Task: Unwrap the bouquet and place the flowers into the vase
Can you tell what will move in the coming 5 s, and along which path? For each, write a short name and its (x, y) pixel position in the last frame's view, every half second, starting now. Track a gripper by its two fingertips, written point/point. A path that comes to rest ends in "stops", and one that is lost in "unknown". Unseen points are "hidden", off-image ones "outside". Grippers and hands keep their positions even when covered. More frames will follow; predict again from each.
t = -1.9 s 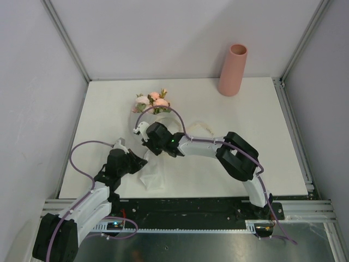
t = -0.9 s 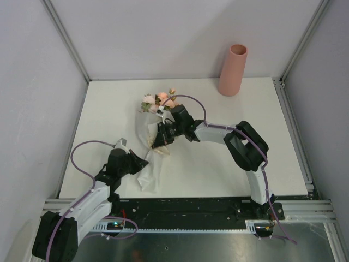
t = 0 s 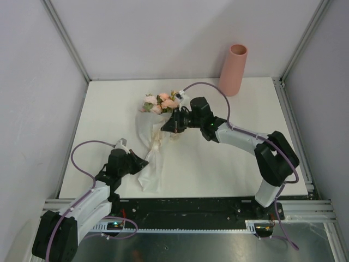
cream ribbon: (162, 138) (174, 130) (191, 125) (229, 117) (252, 114) (253, 119) stops
white wrapping paper: (154, 146) (155, 145) (155, 145) (156, 144) (156, 142) (158, 141) (162, 136) (162, 137) (162, 138) (162, 138) (159, 138)
pink rose stem: (152, 131) (152, 130) (152, 130) (152, 129) (152, 128) (153, 127) (156, 122) stops
peach rose stem: (163, 123) (163, 122) (163, 122) (163, 121) (163, 120) (165, 119) (168, 113) stops
pale pink rose stem: (154, 127) (154, 126) (154, 126) (154, 125) (154, 124) (155, 122) (159, 117) stops
bunch of peach roses: (158, 127) (158, 126) (158, 126) (158, 125) (158, 124) (160, 122) (163, 117) stops
robot's left gripper: (147, 162)/(147, 162) (147, 160)/(147, 160) (147, 161)/(147, 161) (146, 159)/(146, 159) (146, 157)/(146, 157) (150, 156)/(150, 156) (155, 150)/(156, 149) (151, 131)/(160, 128) (162, 114)/(171, 113) (166, 116)/(166, 116) (146, 110)/(146, 110)
robot's right gripper: (161, 129)/(161, 129) (190, 108)/(190, 108) (232, 95)/(232, 95) (283, 65)/(283, 65) (273, 75)/(273, 75) (266, 111)/(266, 111) (245, 102)/(254, 108) (193, 113)/(201, 114) (183, 120)/(190, 121) (183, 124)/(190, 125) (180, 125)/(186, 126)

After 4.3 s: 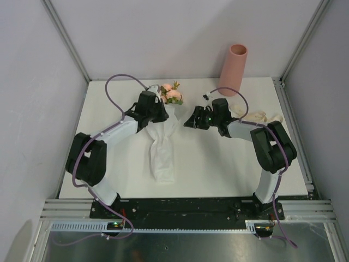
white wrapping paper: (162, 138) (161, 139) (154, 138) (151, 138) (148, 139) (145, 140) (147, 139) stops
robot's left gripper: (167, 116)/(168, 116) (155, 110)/(155, 110) (127, 119)/(127, 119) (117, 127)/(117, 127) (104, 130)/(104, 130) (99, 133)/(99, 133) (89, 141)/(100, 129) (88, 136)/(102, 123) (109, 130)/(124, 123) (136, 128)/(150, 126) (138, 126)/(154, 124)
robot's right gripper: (184, 124)/(191, 125) (181, 124)/(187, 125) (178, 126)/(184, 127) (172, 122)/(179, 123) (177, 119)/(177, 119) (179, 117)/(179, 117) (177, 114)/(180, 115) (184, 114)/(197, 116) (200, 121)/(215, 123) (205, 120)/(219, 120) (206, 121)/(220, 121)

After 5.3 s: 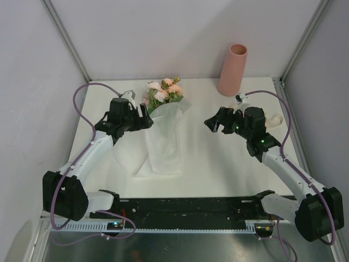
white wrapping paper: (148, 140) (149, 140) (151, 140) (156, 141) (160, 143) (156, 143) (156, 143) (158, 142) (161, 142) (163, 142) (165, 143)
robot's left gripper: (138, 124)/(153, 122) (147, 126)/(147, 126) (177, 125)/(177, 125) (209, 133)/(209, 133) (202, 124)/(211, 127) (188, 129)/(194, 130) (192, 134)/(197, 136) (151, 124)/(162, 122) (118, 126)/(131, 119) (127, 115)/(138, 110) (135, 118)/(144, 113)
robot's right gripper: (205, 121)/(219, 121) (206, 121)/(219, 121) (215, 117)/(230, 119) (228, 114)/(244, 117) (221, 116)/(235, 118) (189, 122)/(201, 122) (187, 119)/(195, 119) (202, 117)/(202, 117) (214, 122)/(214, 122) (216, 122)/(216, 122) (219, 120)/(219, 120)

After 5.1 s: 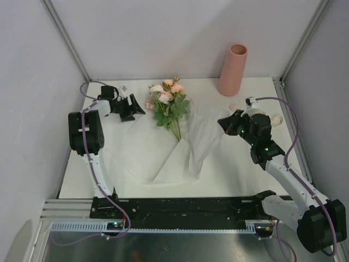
white wrapping paper: (165, 144) (165, 144) (165, 141) (160, 134) (162, 139) (163, 148) (164, 150) stops
pink rose stem: (165, 121) (166, 122) (160, 120) (145, 114) (148, 120) stops
peach rose stem: (176, 108) (177, 108) (172, 108) (157, 102) (159, 105) stops
pale pink rose stem: (168, 115) (170, 115) (163, 114) (148, 108) (151, 114) stops
bunch of peach roses: (172, 114) (173, 114) (167, 113) (152, 108) (156, 114) stops
robot's left gripper: (136, 119)/(145, 113) (144, 121)/(149, 119) (140, 118)/(140, 118) (126, 105)/(126, 105) (117, 112)/(125, 106) (109, 103)/(124, 95) (120, 132)/(137, 128) (114, 139)/(132, 136) stops
robot's right gripper: (219, 120)/(219, 120) (219, 120)/(219, 120) (221, 121)/(221, 121) (228, 129)/(228, 129) (230, 134)/(236, 137) (210, 131)/(216, 131) (181, 160)/(185, 158) (163, 130)/(167, 128) (153, 125)/(157, 123) (152, 130)/(156, 127) (154, 130)/(154, 130)

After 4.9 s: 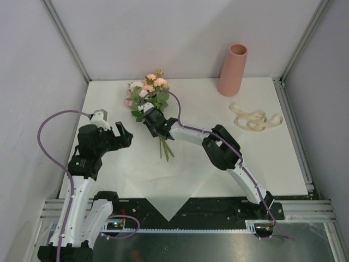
pink rose stem: (147, 121) (142, 109) (151, 83) (186, 52) (222, 22) (248, 2) (244, 13) (240, 31) (237, 39) stops
robot's right gripper: (155, 130)/(155, 130) (149, 121)/(149, 121) (148, 102)/(148, 102) (183, 62)/(183, 62) (230, 18)/(230, 18) (248, 1)/(248, 1) (243, 23)/(243, 23) (240, 32)/(248, 31) (231, 33)/(244, 33) (184, 88)/(191, 88) (162, 118)/(167, 119)

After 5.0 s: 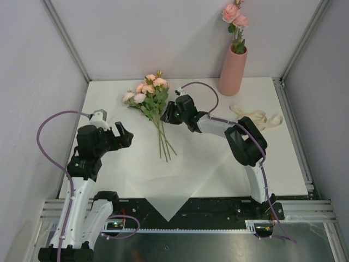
peach rose stem: (159, 105) (159, 105) (159, 106) (160, 106) (163, 96) (167, 78) (210, 44) (251, 15) (255, 11) (248, 20) (243, 34)
robot's right gripper: (161, 118)/(166, 119) (156, 115)/(161, 116) (157, 116)/(160, 117) (158, 115)/(158, 115) (162, 111)/(162, 111) (165, 97)/(165, 97) (202, 56)/(202, 56) (250, 22)/(250, 22) (257, 5)/(257, 5) (246, 26)/(247, 26) (237, 45)/(244, 44)

